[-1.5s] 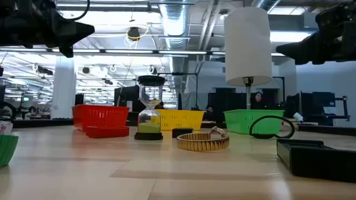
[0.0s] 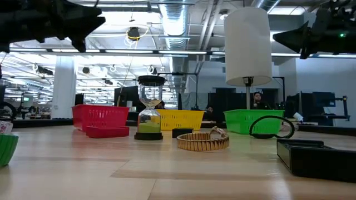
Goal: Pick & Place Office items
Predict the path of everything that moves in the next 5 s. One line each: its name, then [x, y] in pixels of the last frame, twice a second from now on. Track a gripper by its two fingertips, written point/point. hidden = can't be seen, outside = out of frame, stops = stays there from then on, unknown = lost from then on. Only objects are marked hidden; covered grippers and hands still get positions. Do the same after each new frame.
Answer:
black-capped hourglass marked 3: hidden hidden hidden hidden hidden [40, 116] [56, 118] [83, 122] [98, 125] stops
robot's left gripper: [106, 18]/[102, 11] outside outside [10, 29]/outside [19, 34]/outside [10, 50]/outside [25, 8]/outside [91, 37]/[41, 24] [128, 26]/[112, 5] [154, 21]/outside [159, 51]/[163, 30]
robot's right gripper: [272, 39]/[272, 39] [272, 39]/[272, 39] [271, 40]/[271, 40] [271, 41]/[271, 41] [271, 41]/[271, 41] [271, 41]/[271, 41] [271, 41]/[271, 41] [270, 56]/[270, 56] [270, 60]/[270, 60] [270, 55]/[270, 55] [271, 42]/[271, 42]

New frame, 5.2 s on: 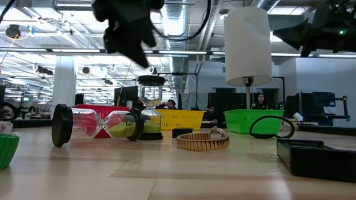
black-capped hourglass marked 3: [98, 125] [98, 125] [98, 125] [93, 125] [93, 119] [100, 86] [109, 53] [104, 68] [104, 91] [104, 105] [102, 108]
robot's left gripper: [146, 68]/[151, 50] [119, 97]/[127, 89] [124, 119]/[133, 110] [124, 136]/[131, 132] [124, 136]/[128, 132] [137, 89]/[140, 77] [135, 52]/[139, 41] [116, 58]/[124, 56] [105, 82]/[116, 82] [104, 93]/[116, 96] [105, 95]/[117, 97]

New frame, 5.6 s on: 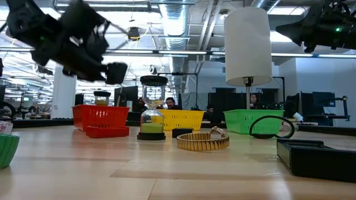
black wristwatch: [271, 127] [271, 127] [271, 127] [271, 127] [271, 127] [271, 127] [271, 127] [271, 127] [268, 125] [245, 111] [197, 80]
robot's left gripper: [107, 78]/[121, 80] [119, 51]/[129, 47] [132, 48]/[137, 39] stops
robot's right gripper: [276, 29]/[276, 29] [276, 29]/[276, 29] [273, 28]/[273, 28] [275, 35]/[271, 40] [270, 63]/[263, 70] [259, 94]/[255, 98] [276, 122]/[271, 122] [280, 129]/[275, 127] [271, 133]/[269, 132] [235, 106]/[234, 106] [191, 79]/[191, 80]

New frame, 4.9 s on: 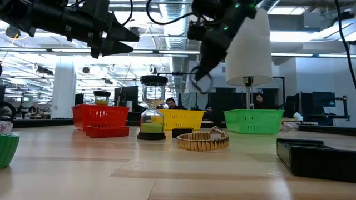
black wristwatch: [201, 80] [180, 102] [175, 110] hidden hidden hidden hidden hidden hidden hidden hidden
robot's right gripper: [196, 80]/[196, 80] [175, 100]/[176, 100] [171, 105]/[173, 105] [171, 108]/[174, 106] [172, 91]/[174, 91] [195, 98]/[187, 96] [189, 91]/[177, 89] [191, 92]/[177, 89] [195, 113]/[174, 108] [195, 112]/[174, 108] [200, 129]/[177, 124]

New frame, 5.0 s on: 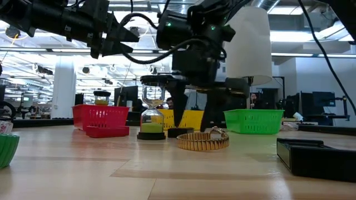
small black block: [181, 133] [181, 133] [181, 133] [196, 125] [212, 117] [223, 104] [233, 91] [243, 77] [250, 109] [254, 125] [254, 128]
robot's right gripper: [200, 129]/[177, 124] [191, 129]/[169, 122] [196, 143]/[174, 137] [192, 135]/[181, 133] [226, 113]/[216, 116] [238, 97]/[229, 99] [233, 61]/[226, 64] [243, 81]/[239, 82] [248, 108]/[244, 108] [253, 114]/[248, 113] [252, 113]/[245, 112]

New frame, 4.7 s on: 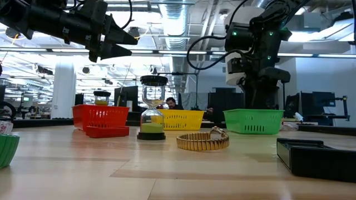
robot's left gripper: [132, 53]/[137, 43] [132, 53]/[137, 43] [132, 52]/[137, 43] [137, 41]/[137, 25] [148, 38]/[145, 21] [176, 57]/[172, 42] [171, 76]/[167, 63] [167, 85]/[162, 72] [165, 88]/[159, 79] [164, 87]/[160, 80] [164, 75]/[162, 65]
robot's right gripper: [252, 113]/[246, 113] [251, 113]/[245, 112] [252, 112]/[246, 111] [257, 77]/[245, 79] [267, 24]/[252, 32] [256, 23]/[243, 29] [248, 28]/[238, 33] [246, 25]/[236, 30] stops

